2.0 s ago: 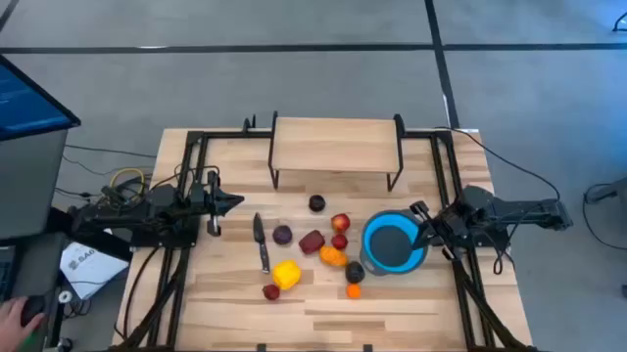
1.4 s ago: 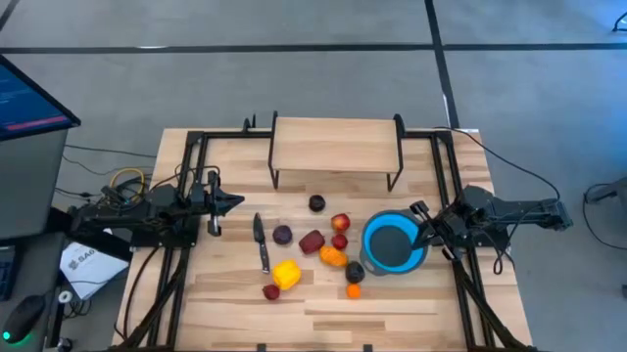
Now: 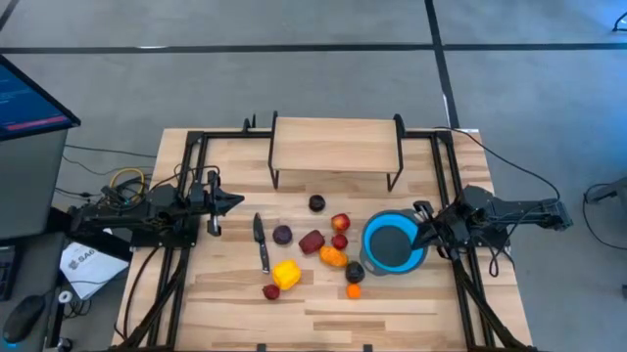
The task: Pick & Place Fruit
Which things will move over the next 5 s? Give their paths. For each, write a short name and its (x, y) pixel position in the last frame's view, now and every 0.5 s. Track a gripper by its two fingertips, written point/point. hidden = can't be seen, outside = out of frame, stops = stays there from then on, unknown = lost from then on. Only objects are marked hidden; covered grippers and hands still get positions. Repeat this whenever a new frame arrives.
blue and grey colander: (394, 242) (394, 242) (394, 242) (394, 242) (394, 242) (394, 242) (390, 244) (387, 246) (359, 225) (312, 143) (308, 138)
dark avocado: (355, 272) (355, 272) (355, 272) (355, 272) (355, 272) (355, 272) (357, 278) stops
robot's right gripper: (412, 249)/(412, 249) (425, 246)/(425, 246) (435, 226)/(435, 225) (407, 219)/(406, 219) (364, 216)/(364, 214) (372, 231)/(370, 216) (374, 230)/(371, 219) (378, 221)/(378, 220) (360, 195)/(360, 195) (330, 130)/(331, 130) (322, 124)/(323, 124)

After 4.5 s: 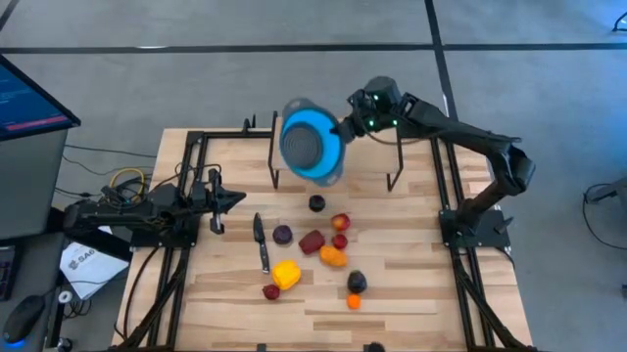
blue and grey colander: (312, 143) (308, 138) (304, 134) (305, 132) (306, 132) (299, 135) stops
robot's left gripper: (247, 195)/(247, 195) (246, 194)/(246, 194) (246, 194)/(246, 194) (246, 193)/(246, 193) (246, 193)/(246, 193) (246, 194)/(246, 194) (246, 193)/(246, 193) (247, 194)/(247, 194) (271, 218)/(271, 218) (288, 230)/(285, 243) (286, 225)/(284, 245)
robot's right gripper: (330, 130)/(331, 130) (322, 124)/(323, 124) (323, 122)/(326, 122) (323, 121)/(332, 120) (333, 133)/(342, 128) (322, 139)/(327, 137) (321, 135)/(329, 131) (340, 129)/(349, 118) (326, 214)/(329, 202) (310, 232)/(312, 222) (308, 232)/(309, 224)

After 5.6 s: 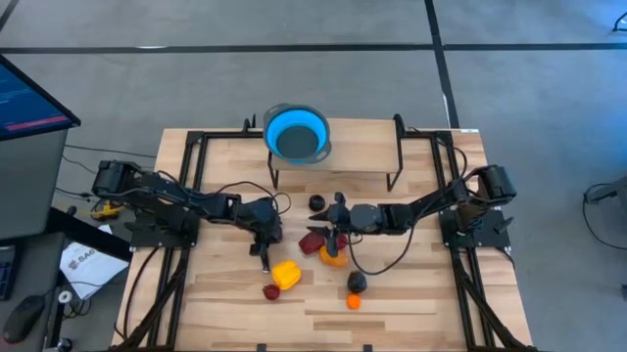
purple round fruit: (273, 234) (270, 233) (284, 214) (295, 198) (297, 191) (298, 190) (303, 198) hidden hidden hidden hidden
robot's left gripper: (280, 225)/(278, 243) (277, 226)/(275, 241) (294, 215)/(293, 229) (304, 186)/(304, 197) (306, 180)/(305, 190) (306, 180)/(304, 190) (295, 171)/(287, 191) (272, 170)/(266, 194) (266, 172)/(265, 190) stops
robot's right gripper: (307, 227)/(309, 219) (307, 228)/(309, 219) (307, 223)/(309, 214) (310, 226)/(316, 205) (293, 203)/(308, 185) (287, 193)/(301, 178) (295, 202)/(305, 189) (300, 178)/(305, 160) (301, 137)/(306, 122) (301, 134)/(308, 117) (296, 132)/(306, 113)

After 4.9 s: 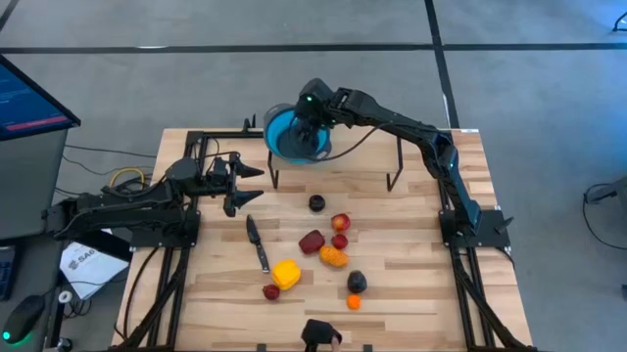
red and yellow apple: (340, 223) (340, 223) (340, 223) (340, 223) (339, 222) (330, 219) (312, 223) (301, 232) (299, 232) (297, 233) (292, 235)
robot's left gripper: (265, 172)/(264, 190) (265, 172)/(264, 190) (265, 174)/(264, 193) (265, 175)/(264, 194) (265, 175)/(264, 194) (267, 177)/(266, 195) (281, 207)/(272, 229) (303, 225)/(289, 246) (306, 222)/(295, 245) (304, 228)/(296, 245) (301, 230)/(292, 247)
robot's right gripper: (299, 133)/(308, 114) (299, 128)/(307, 107) (331, 215)/(337, 194) (345, 235)/(343, 215) (340, 228)/(335, 209) (336, 226)/(337, 212) (305, 234)/(305, 219) (295, 249)/(291, 236) (293, 243)/(289, 230) (293, 243)/(289, 231) (308, 250)/(304, 237)

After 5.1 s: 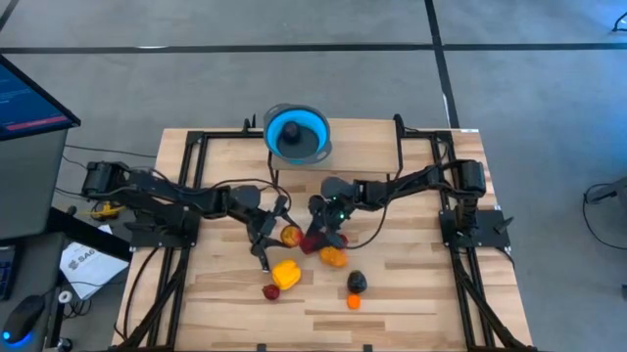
red and yellow apple: (291, 236) (290, 170) (288, 134) (282, 132) (281, 136) (293, 146) (297, 147) stops
small red fruit: (339, 242) (339, 242) (339, 242) (339, 242) (339, 242) (339, 242) (339, 242) (339, 242) hidden hidden (309, 198)
robot's left gripper: (300, 229)/(291, 246) (292, 148)/(295, 168) (282, 120)/(291, 136) (280, 126)/(289, 141) (278, 128)/(287, 142) (278, 124)/(289, 143) (272, 117)/(282, 139) (265, 159)/(267, 182) stops
robot's right gripper: (310, 252)/(306, 238) (293, 237)/(297, 219) (291, 232)/(297, 215) (291, 232)/(297, 215) (291, 232)/(296, 215) (291, 232)/(296, 214) (290, 227)/(296, 208) (327, 243)/(330, 223) (333, 248)/(338, 231) (337, 243)/(340, 234) (296, 198)/(299, 186)

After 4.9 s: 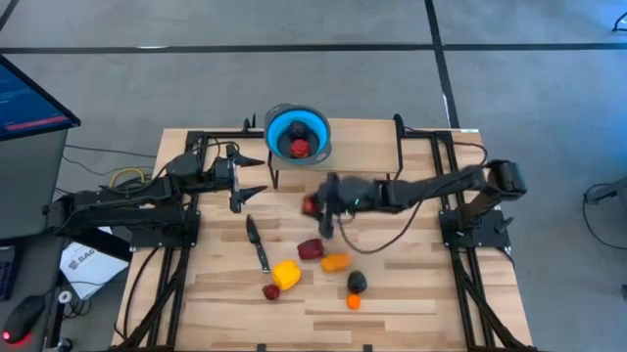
small red fruit: (310, 206) (306, 145) (308, 123) (307, 131) (306, 137) stops
black round fruit: hidden (316, 203) (316, 203) (316, 203) (316, 203) (316, 203) hidden hidden hidden (288, 215) (296, 198)
robot's left gripper: (265, 163)/(268, 185) (265, 163)/(268, 185) (265, 163)/(268, 185) (265, 163)/(268, 185) (265, 163)/(268, 185) (266, 167)/(268, 189) (266, 168)/(268, 189) (266, 168)/(268, 190) (267, 171)/(268, 193) (266, 208)/(257, 231) (282, 203)/(284, 223)
robot's right gripper: (300, 211)/(303, 199) (291, 134)/(298, 124) (299, 121)/(307, 114) (300, 124)/(309, 116) (296, 135)/(303, 123) (313, 214)/(315, 200) (320, 216)/(325, 197) (313, 212)/(317, 193) (303, 226)/(305, 212) (284, 236)/(278, 223) (295, 199)/(290, 188)

